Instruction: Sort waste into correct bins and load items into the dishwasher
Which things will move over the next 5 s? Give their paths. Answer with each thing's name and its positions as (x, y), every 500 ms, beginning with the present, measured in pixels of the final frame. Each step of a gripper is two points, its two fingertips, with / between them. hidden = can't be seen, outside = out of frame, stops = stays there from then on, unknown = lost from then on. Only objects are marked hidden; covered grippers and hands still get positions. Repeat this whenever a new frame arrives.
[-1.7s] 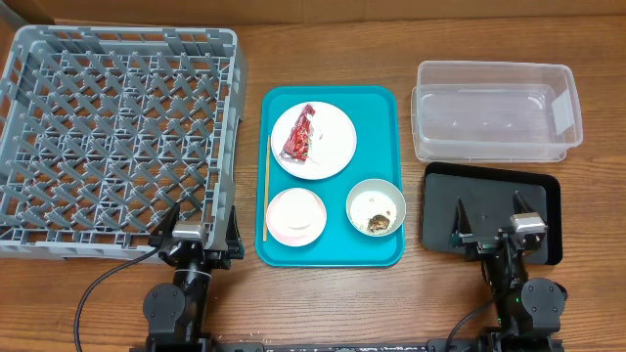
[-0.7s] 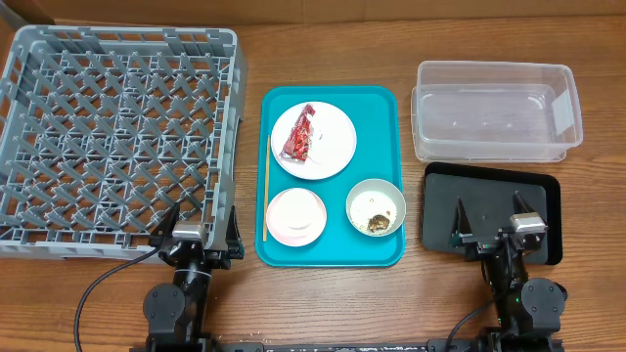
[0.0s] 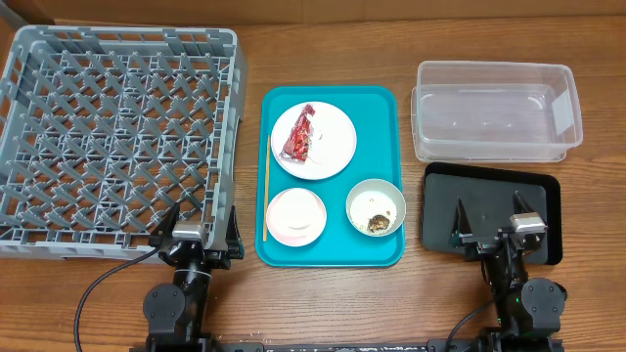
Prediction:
robot's left gripper: (180, 205)/(232, 207) (180, 205)/(232, 207) (180, 205)/(231, 206) (167, 216)/(221, 213) (163, 209)/(218, 206) (171, 207)/(224, 201) (151, 218)/(203, 201) stops
robot's right gripper: (458, 200)/(513, 195) (458, 200)/(513, 195) (460, 198)/(515, 193) (461, 196)/(511, 195) (457, 158)/(506, 164) (425, 112)/(469, 117) (319, 120)/(365, 109) (304, 145)/(336, 139) (312, 153)/(322, 152) (357, 107)/(359, 108) (430, 80)/(470, 98)

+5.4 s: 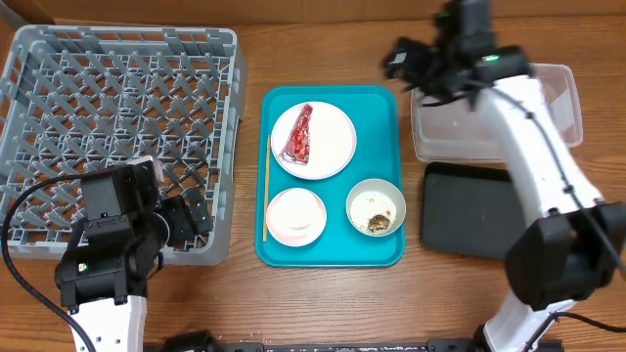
red wrapper: (298, 134) (298, 134) hidden hidden (452, 95) (445, 117) stops
robot's right gripper: (379, 67)/(418, 82) (284, 119)/(326, 116) (293, 143)/(316, 141) (334, 100)/(343, 100) (458, 83)/(477, 93) (457, 88)/(504, 110) (399, 152)/(452, 151) (360, 199)/(396, 189) (340, 204)/(367, 199) (341, 208)/(353, 207) (349, 209)/(351, 209)

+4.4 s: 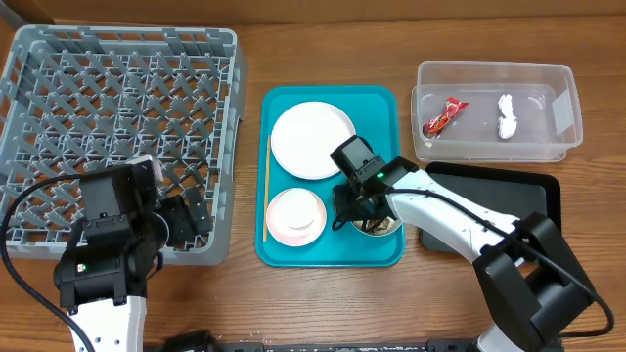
grey bowl: (376, 207) (382, 200) (388, 193) (413, 184) (440, 191) (463, 187) (485, 176) (485, 177) (483, 180) (481, 187) (453, 186)
white rice: (373, 211) (379, 204) (386, 197) (414, 189) (446, 199) (465, 206) (476, 212) stops
brown food scrap: (379, 223) (384, 215) (390, 207) (416, 197) (448, 203) (474, 205) (497, 204) stops
robot's right gripper: (339, 209)/(354, 208) (348, 209)/(349, 209) (356, 202)/(356, 202) (406, 157)/(407, 157) (434, 171)/(434, 171) (477, 164)/(477, 164) (502, 161)/(502, 161) (501, 160)/(501, 161) (496, 166)/(496, 166) (491, 171)/(491, 172) (448, 178)/(448, 178)

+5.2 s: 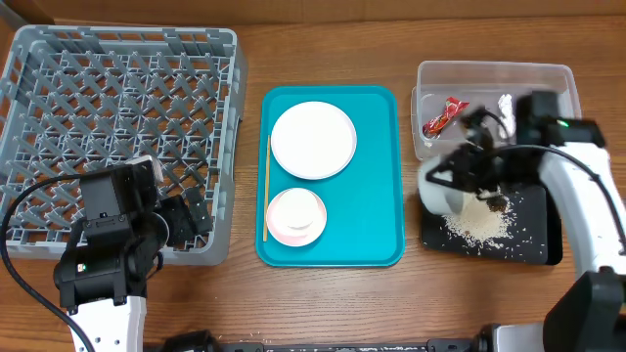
grey bowl: (441, 186) (385, 166) (328, 147) (311, 145) stops
white cup: (296, 210) (296, 210) (296, 210) (296, 210) (296, 210) (296, 210) (300, 215) (325, 162) (342, 127) (331, 130) (324, 137)
robot's left gripper: (151, 220)/(203, 202) (151, 220)/(203, 202) (152, 220)/(203, 202) (152, 220)/(203, 202) (151, 220)/(203, 202) (151, 220)/(203, 202) (152, 220)/(203, 203) (163, 211)/(213, 195) (249, 147)/(282, 156) (315, 134)/(334, 159) (321, 137)/(335, 162)
robot's right gripper: (427, 178)/(427, 178) (352, 117)/(352, 117) (305, 149)/(305, 149) (303, 168)/(331, 153) (304, 181)/(331, 169) (312, 203)/(326, 199) (316, 214)/(316, 213) (335, 167)/(335, 166) (371, 126)/(371, 126) (352, 138)/(352, 138) (348, 142)/(348, 142)

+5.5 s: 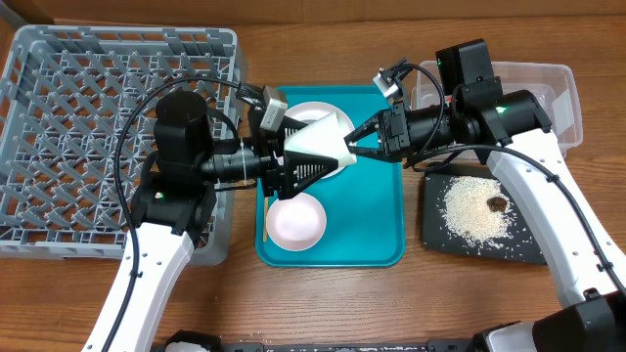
white cup: (321, 142) (324, 144) (282, 144) (195, 167) (135, 197) stops
pink bowl: (295, 221) (295, 221) (295, 221) (295, 221) (295, 221) (295, 221) (295, 221) (295, 221) (295, 221) (295, 209) (292, 179)
robot's left gripper: (324, 135)/(336, 161) (320, 141)/(334, 160) (269, 147)/(294, 153) (152, 186)/(183, 172) (123, 211)/(151, 191) (118, 209)/(159, 181) (99, 171)/(144, 141) (204, 161)/(257, 156) (301, 196)/(347, 214) (318, 231)/(330, 236) (322, 229)/(322, 229)
robot's right gripper: (342, 148)/(342, 148) (336, 148)/(342, 152) (371, 142)/(391, 149) (406, 149)/(429, 157) (407, 151)/(431, 158) (407, 152)/(432, 159) (410, 154)/(435, 161) (419, 158)/(449, 165) (447, 158)/(495, 179) (455, 159)/(502, 183) (455, 160)/(503, 184)

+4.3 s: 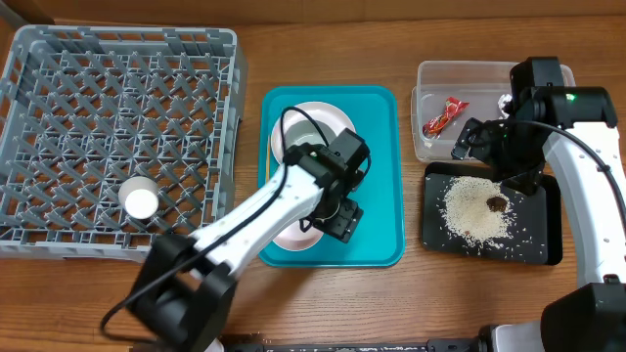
pink bowl: (295, 221) (293, 191) (291, 161) (220, 125) (176, 105) (164, 100) (139, 113) (138, 123) (137, 133) stops
robot's left gripper: (314, 218)/(344, 232) (321, 234)/(322, 235) (326, 176)/(326, 176) (231, 123)/(231, 123) (182, 104)/(182, 104) (166, 99)/(166, 99) (146, 133)/(149, 124) (131, 122)/(151, 109) (243, 103)/(287, 118) (312, 128)/(347, 149) (329, 158)/(329, 159)
robot's right gripper: (455, 159)/(502, 183) (455, 160)/(502, 183) (455, 161)/(503, 184) (455, 161)/(503, 184) (455, 161)/(503, 184) (455, 162)/(503, 184) (455, 162)/(503, 184) (455, 168)/(504, 190) (491, 176)/(541, 204) (497, 177)/(547, 205) (497, 177)/(547, 205)

